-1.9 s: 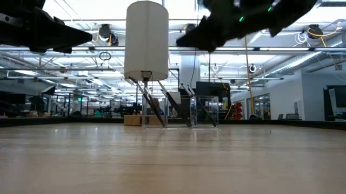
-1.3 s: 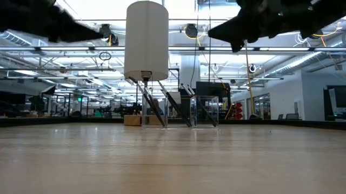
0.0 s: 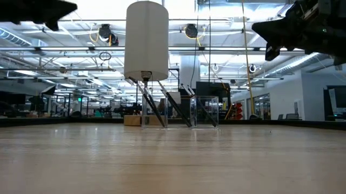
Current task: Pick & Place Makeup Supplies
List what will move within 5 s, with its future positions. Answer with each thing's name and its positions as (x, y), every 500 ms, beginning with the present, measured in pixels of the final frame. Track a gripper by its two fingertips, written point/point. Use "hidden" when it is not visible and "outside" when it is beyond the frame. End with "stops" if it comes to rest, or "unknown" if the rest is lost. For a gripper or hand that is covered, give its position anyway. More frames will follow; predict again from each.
robot's left gripper: (77, 8)/(77, 8) (80, 16)/(80, 16) (84, 39)/(84, 39) (75, 33)/(75, 33) (76, 42)/(76, 42) (77, 40)/(77, 40) (73, 39)/(73, 39) (73, 41)/(73, 40) (75, 37)/(72, 35) stops
robot's right gripper: (252, 26)/(252, 26) (255, 32)/(255, 32) (255, 45)/(255, 45) (259, 45)/(259, 45) (269, 33)/(269, 33) (269, 42)/(269, 42) (269, 49)/(269, 49) stops

